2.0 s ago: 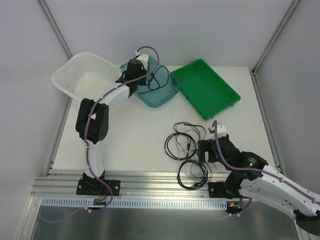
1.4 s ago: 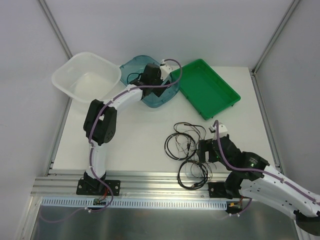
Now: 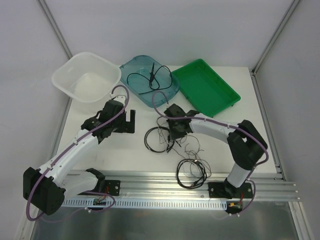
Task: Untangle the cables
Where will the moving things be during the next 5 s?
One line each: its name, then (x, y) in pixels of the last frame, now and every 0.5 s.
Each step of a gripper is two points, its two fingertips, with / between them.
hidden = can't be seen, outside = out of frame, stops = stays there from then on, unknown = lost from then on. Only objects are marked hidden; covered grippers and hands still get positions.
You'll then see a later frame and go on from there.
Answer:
long coiled black cable: (191, 173) (186, 171) (181, 169) (179, 169) (181, 163) (194, 122) (205, 121) (182, 121) (176, 118) (174, 116) (181, 112)
short coiled black cable: (159, 140) (150, 141) (141, 143) (139, 143) stops
flat black cable: (176, 129) (165, 127) (155, 125) (152, 125) (151, 125) (151, 125) (151, 125) stops
thin brown wire: (183, 148) (175, 145) (167, 143) (165, 143) (164, 141) (164, 132) (171, 139) (165, 140) stops
robot's left gripper: (116, 125)/(134, 127) (114, 124)/(132, 125) (121, 129)/(138, 130) (132, 140)/(149, 140) (132, 140)/(148, 139) (128, 138)/(144, 135) (127, 139)/(143, 135) (134, 137)/(149, 135) (155, 139)/(167, 149) (167, 136)/(175, 144) (166, 142)/(167, 144)
robot's right gripper: (173, 138)/(175, 138) (162, 140)/(173, 135) (188, 161)/(198, 159) (188, 164)/(195, 163) (191, 163)/(191, 163) (208, 120)/(208, 120) (221, 120)/(221, 120) (196, 119)/(197, 119) (189, 113)/(190, 113) (186, 115)/(186, 115) (197, 111)/(197, 111)

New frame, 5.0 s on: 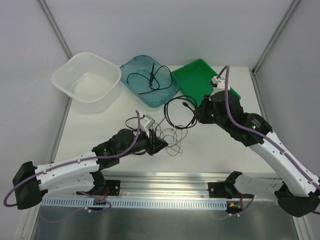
long coiled black cable: (181, 112) (181, 112) (175, 113) (187, 107) (194, 102) (185, 104) (179, 105) (182, 103) (189, 98) (184, 93) (163, 79)
robot's left gripper: (167, 142)/(168, 143) (161, 142)/(169, 150) (169, 135)/(177, 147) (173, 140)/(173, 140) (152, 142)/(153, 142) (156, 137)/(168, 146) (170, 126)/(181, 135) (180, 130)/(181, 130) (159, 142)/(159, 142) (142, 135)/(155, 132) (119, 117)/(136, 113)
robot's right gripper: (195, 111)/(196, 111) (196, 111)/(196, 111) (190, 112)/(190, 112) (194, 111)/(194, 111) (214, 103)/(214, 103) (202, 105)/(202, 105) (194, 105)/(195, 105) (195, 106)/(195, 106) (210, 99)/(210, 99) (200, 95)/(201, 95) (177, 80)/(177, 80)

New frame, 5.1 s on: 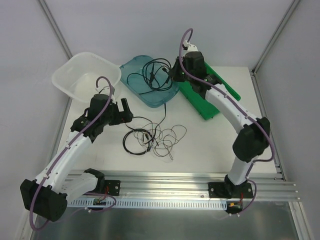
long coiled black cable: (158, 74) (158, 84) (158, 90) stops
flat black cable: (149, 125) (149, 125) (149, 125) (149, 125) (149, 125) (149, 125) (149, 125) (149, 124) (150, 119) (153, 111) (156, 113)
robot's left gripper: (116, 117)/(133, 115) (113, 123)/(130, 123) (114, 124)/(131, 124) (114, 125)/(131, 125) (115, 126)/(132, 126) (115, 127)/(132, 127) (117, 129)/(133, 126) (122, 127)/(130, 125) (130, 125)/(130, 125) (141, 80)/(142, 80) (158, 86)/(158, 86)
robot's right gripper: (170, 73)/(170, 73) (160, 83)/(168, 83) (160, 103)/(170, 102) (165, 141)/(171, 140) (176, 149)/(180, 148) (193, 143)/(198, 144) (189, 135)/(202, 135) (188, 139)/(204, 136) (189, 141)/(205, 137) (190, 141)/(206, 138) (187, 140)/(202, 137)

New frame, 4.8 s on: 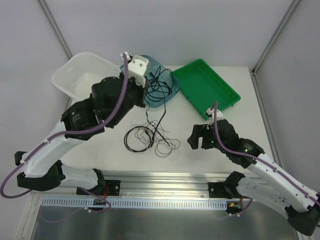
flat black cable: (156, 114) (156, 113) (147, 114) (148, 114) (146, 117) (136, 116) (119, 110) (117, 93) (123, 71) (134, 48) (136, 47)
robot's left gripper: (149, 83)/(149, 83) (142, 79)/(142, 79) (142, 91)/(142, 91) (144, 94)/(144, 94) (141, 96)/(141, 96) (113, 91)/(113, 91) (92, 85)/(93, 85) (78, 68)/(78, 68) (108, 36)/(108, 36) (128, 4)/(128, 4) (132, 4)/(132, 4)
robot's right gripper: (188, 140)/(204, 137) (182, 140)/(195, 136) (163, 135)/(174, 130) (150, 125)/(159, 123) (145, 127)/(149, 127) (184, 131)/(184, 131) (197, 137)/(197, 137) (191, 139)/(203, 140) (193, 137)/(210, 136) (198, 138)/(215, 136) (195, 140)/(212, 137)

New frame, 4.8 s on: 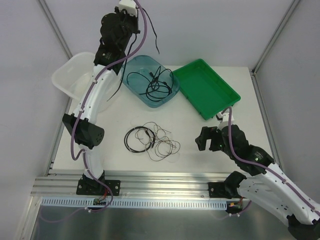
short coiled black cable: (139, 140) (139, 140) (139, 140) (139, 140) (139, 140) (139, 140) (139, 140) (139, 140) (140, 138) (139, 132) (126, 124)
flat black cable: (135, 47) (138, 47) (145, 65) (148, 78) (148, 83) stops
robot's left gripper: (136, 10)/(137, 10) (130, 4)/(131, 4) (141, 48)/(141, 48) (136, 72)/(137, 72) (126, 77)/(138, 78) (128, 99)/(146, 100) (122, 136)/(135, 136) (124, 138)/(132, 138) (127, 136)/(127, 136) (125, 131)/(126, 131) (110, 121)/(110, 121)
robot's right gripper: (196, 139)/(213, 137) (195, 141)/(212, 138) (195, 141)/(212, 138) (196, 141)/(213, 138) (197, 143)/(214, 140) (185, 151)/(201, 146) (171, 155)/(185, 149) (169, 156)/(183, 150) (160, 153)/(174, 147) (160, 154)/(170, 150) (183, 148)/(183, 148)

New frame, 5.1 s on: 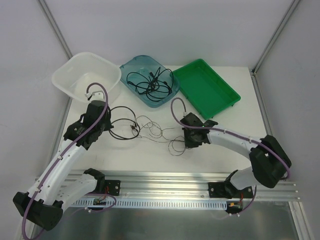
short coiled black cable: (124, 123) (116, 128) (127, 131) (130, 132) (128, 131) (125, 128) (130, 126) (131, 126) (130, 126) (131, 125) (131, 123)
thin brown wire: (162, 136) (157, 138) (159, 140) (159, 140) (159, 140) (158, 140) (158, 140) (158, 140) (158, 140) (162, 140) (171, 140)
robot's left gripper: (107, 121)/(108, 121) (101, 125)/(102, 125) (112, 128)/(113, 128) (114, 128)/(114, 128) (111, 127)/(111, 127) (107, 125)/(108, 125) (114, 123)/(114, 123) (114, 123)/(114, 123) (114, 123)/(114, 123) (117, 123)/(117, 123) (114, 121)/(115, 121)
robot's right gripper: (187, 147)/(187, 147) (189, 145)/(198, 144) (152, 138)/(161, 131) (142, 140)/(147, 134) (144, 139)/(145, 139) (161, 143)/(162, 143) (169, 146)/(170, 145) (152, 143)/(162, 138) (145, 135)/(154, 131) (159, 128)/(159, 128) (190, 129)/(190, 129)

